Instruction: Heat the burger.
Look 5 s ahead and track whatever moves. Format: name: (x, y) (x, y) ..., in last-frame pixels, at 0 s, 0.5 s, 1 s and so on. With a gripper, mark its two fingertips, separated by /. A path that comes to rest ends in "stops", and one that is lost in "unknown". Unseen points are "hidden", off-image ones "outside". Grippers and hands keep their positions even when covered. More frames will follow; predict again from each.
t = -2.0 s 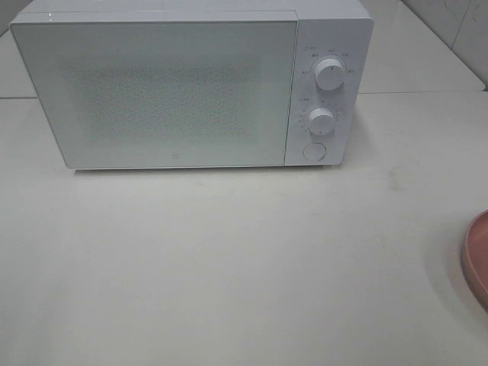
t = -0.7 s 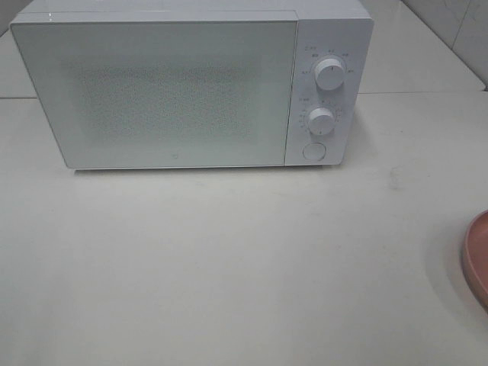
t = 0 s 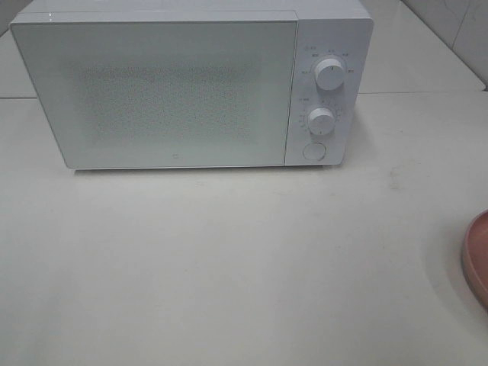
black robot gripper: outside (482, 95)/(483, 109) (455, 80)/(454, 91) (438, 97)/(436, 110) (397, 119)/(395, 131) (361, 147)/(364, 153) (334, 149)/(340, 154) (333, 150)/(339, 155) (345, 155)/(348, 163) (351, 161)/(353, 170) (338, 168)/(339, 177)

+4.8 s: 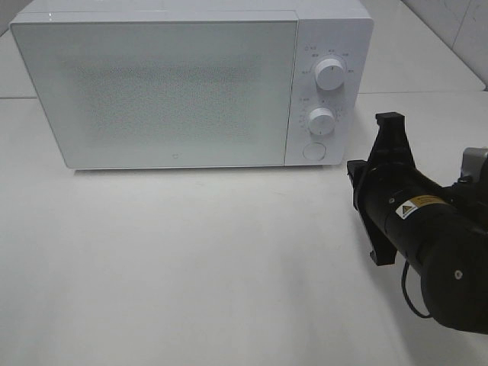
white microwave door: (165, 93) (165, 93) (165, 93) (165, 93) (165, 93) (164, 96) (164, 100) (150, 128) (125, 156) (120, 160) (120, 160)
black robot gripper: (351, 164)/(352, 173) (319, 175)/(320, 183) (310, 159)/(311, 167) (313, 154)/(314, 162) (316, 150)/(316, 157) (314, 148)/(314, 155) (311, 147)/(311, 154) (309, 146)/(309, 153) (309, 146)/(309, 153) (311, 146)/(311, 153) (320, 163)/(321, 170)

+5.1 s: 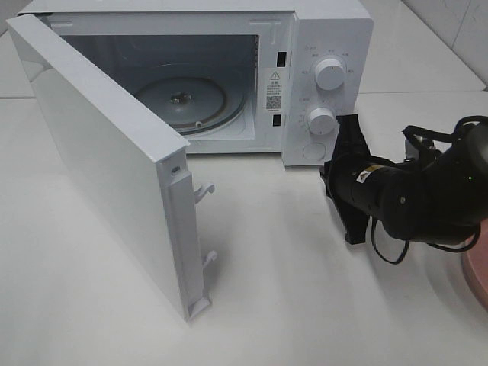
black robot gripper: (323, 168)/(323, 175) (325, 182)/(326, 188) (324, 233)/(327, 238) (353, 245)/(361, 247) (436, 265)/(458, 260) (438, 252)/(486, 242) (444, 257)/(486, 248) (435, 272)/(486, 261) (425, 287)/(486, 274) (432, 289)/(486, 274) (453, 289)/(486, 278)

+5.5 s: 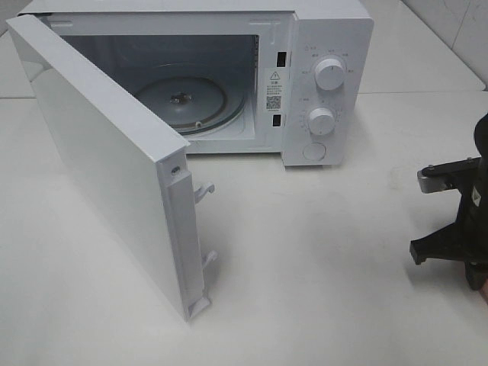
pink plate: (483, 261) (486, 261) hidden hidden (482, 229) (465, 228) (435, 220) (398, 209) (361, 209) (343, 209) (321, 205)
burger: hidden hidden hidden hidden hidden (480, 197) (445, 186) (403, 175) (358, 175) (328, 172) (303, 167)
black robot gripper: (474, 288)/(485, 281) (485, 289)/(486, 282) (486, 281)/(486, 274) (486, 281)/(486, 272) (484, 277)/(486, 265) (469, 276)/(473, 260) (446, 248)/(450, 225) (429, 217)/(433, 191) (400, 212)/(402, 188) (379, 206)/(380, 183) (359, 195)/(358, 175)

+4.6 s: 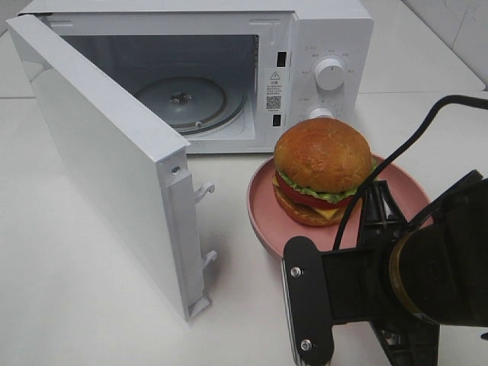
pink plate: (339, 209) (316, 204) (302, 195) (289, 185) (275, 174) (260, 162) (245, 150) (229, 144) (213, 140) (196, 129) (186, 117)
burger: (323, 172) (298, 166) (284, 156) (272, 146) (258, 136) (242, 127) (227, 117) (209, 114) (193, 112) (176, 102) (168, 91)
black robot gripper: (375, 204)/(376, 182) (355, 193)/(354, 173) (348, 178)/(345, 158) (344, 162)/(340, 142) (331, 148)/(326, 128) (315, 134)/(310, 115) (300, 120)/(294, 101) (280, 114)/(274, 95) (261, 107)/(254, 89) (244, 99)/(238, 81) (231, 90)/(226, 73)

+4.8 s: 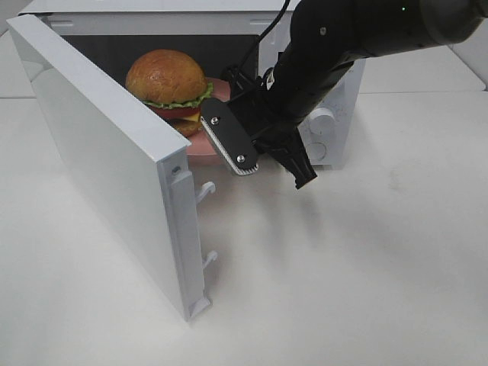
pink plate: (187, 120) (185, 112) (184, 102) (186, 99) stops
burger: (168, 95) (169, 86) (172, 76) (174, 74) stops
black robot gripper: (233, 91)/(227, 74) (228, 88)/(223, 71) (222, 83)/(218, 66) (220, 80)/(216, 62) (218, 78)/(215, 60) (213, 82)/(209, 54) (212, 126)/(207, 59) (223, 147)/(217, 53) (240, 146)/(235, 40) (257, 144)/(266, 26) (278, 145)/(313, 12)

